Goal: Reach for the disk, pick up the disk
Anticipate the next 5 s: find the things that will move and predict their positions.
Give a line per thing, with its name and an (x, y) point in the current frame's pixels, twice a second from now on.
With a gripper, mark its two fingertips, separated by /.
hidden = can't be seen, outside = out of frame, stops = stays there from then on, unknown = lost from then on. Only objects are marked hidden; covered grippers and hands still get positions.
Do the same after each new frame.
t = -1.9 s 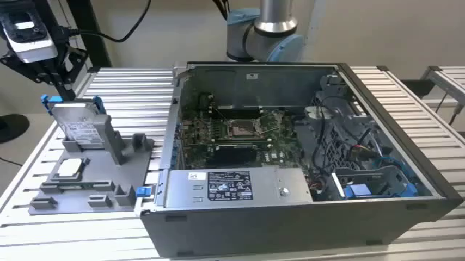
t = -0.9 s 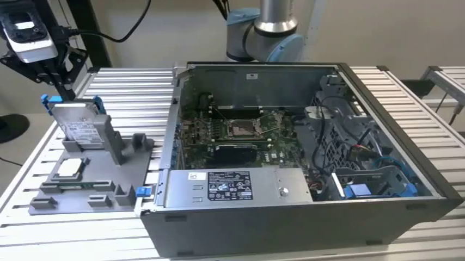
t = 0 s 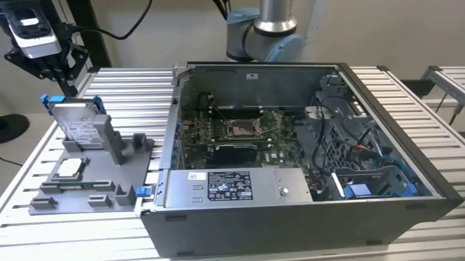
black robot gripper: (70, 96)/(74, 96) (68, 93)/(72, 93) (65, 91)/(69, 90) (60, 90)/(64, 90) (56, 90)/(60, 89) (51, 89)/(55, 88) stops

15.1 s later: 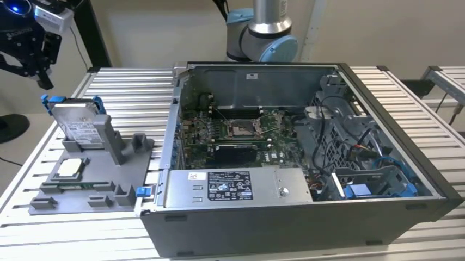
black robot gripper: (47, 89)/(49, 88) (47, 89)/(49, 88) (47, 89)/(49, 88) (47, 89)/(49, 88) (47, 90)/(49, 88) (48, 90)/(50, 88) (48, 90)/(50, 88) (50, 90)/(51, 88) (51, 91)/(53, 88) (49, 93)/(55, 86) (47, 95)/(57, 83)

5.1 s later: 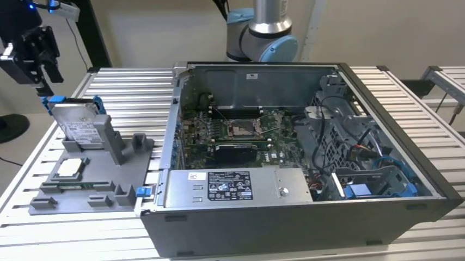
black robot gripper: (47, 96)/(57, 82) (47, 98)/(59, 83) (48, 101)/(60, 85) (50, 104)/(62, 88) (52, 107)/(63, 91) (53, 110)/(65, 94) (54, 112)/(65, 95) stops

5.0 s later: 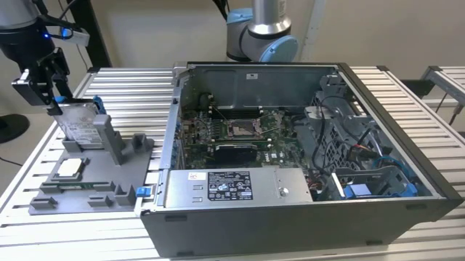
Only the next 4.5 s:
black robot gripper: (56, 115)/(68, 98) (56, 115)/(68, 99) (57, 117)/(69, 100) (58, 119)/(70, 102) (59, 121)/(71, 104) (60, 123)/(72, 106) (62, 125)/(73, 108) (64, 127)/(75, 110) stops

